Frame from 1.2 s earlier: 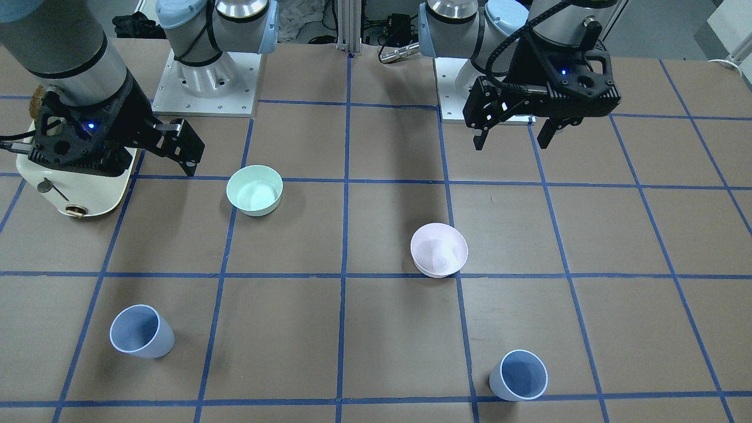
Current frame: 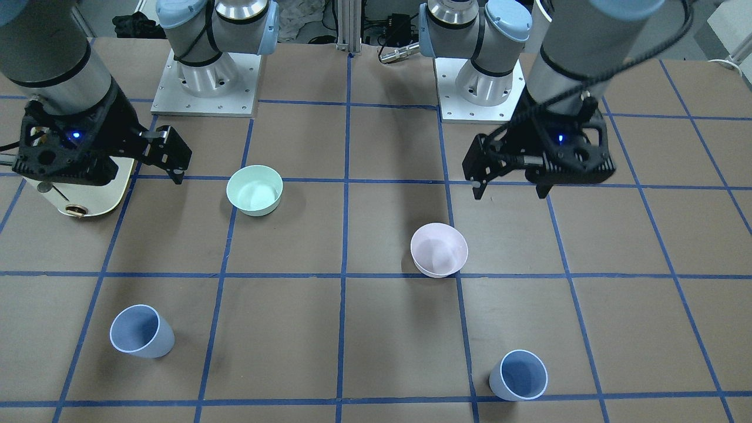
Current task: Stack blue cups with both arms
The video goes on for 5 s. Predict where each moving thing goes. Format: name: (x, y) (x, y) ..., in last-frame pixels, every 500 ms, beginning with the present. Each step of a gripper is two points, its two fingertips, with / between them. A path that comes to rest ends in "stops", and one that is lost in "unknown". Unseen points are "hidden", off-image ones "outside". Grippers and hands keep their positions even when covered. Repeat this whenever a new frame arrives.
blue cup: (142, 331) (142, 331) (142, 331) (142, 331) (142, 331) (142, 326) (146, 317) (169, 299) (193, 278) (254, 250) (321, 222)
blue cup: (518, 376) (518, 376) (518, 376) (518, 376) (504, 373) (431, 306) (369, 245) (358, 239) (348, 233) stops
robot's left gripper: (536, 196)/(477, 197) (536, 312)/(478, 302) (535, 364)/(483, 346) (519, 374)/(493, 365) (489, 369)/(486, 368) (383, 303)/(381, 303) (350, 247)/(348, 247) (334, 237)/(329, 239) (373, 228)/(335, 239) (444, 159)/(393, 157) (491, 139)/(435, 133)
robot's right gripper: (178, 182)/(118, 177) (127, 272)/(67, 269) (128, 330)/(73, 326) (139, 333)/(87, 330) (143, 331)/(107, 328) (126, 329)/(122, 329) (124, 319)/(121, 319) (151, 306)/(149, 306) (174, 279)/(171, 279) (251, 241)/(249, 241) (319, 212)/(316, 211)

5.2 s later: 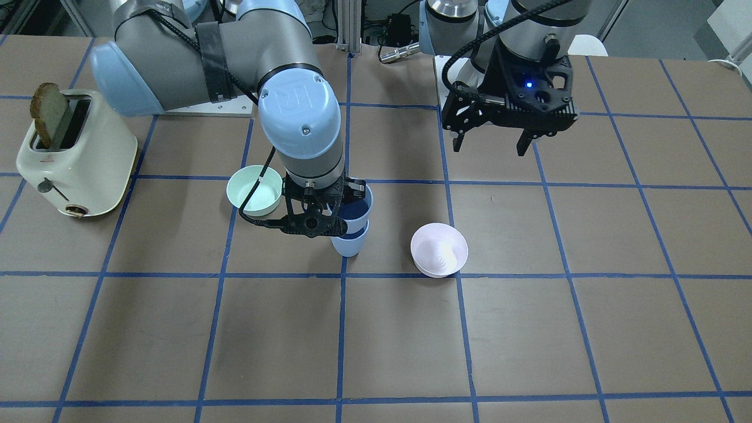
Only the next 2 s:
robot's left gripper: (514, 152)/(456, 148) (530, 158)/(472, 156) stops
robot's right gripper: (329, 205)/(327, 204) (332, 202)/(329, 202) (334, 202)/(325, 202) (335, 213)/(288, 209) (244, 241)/(186, 235)

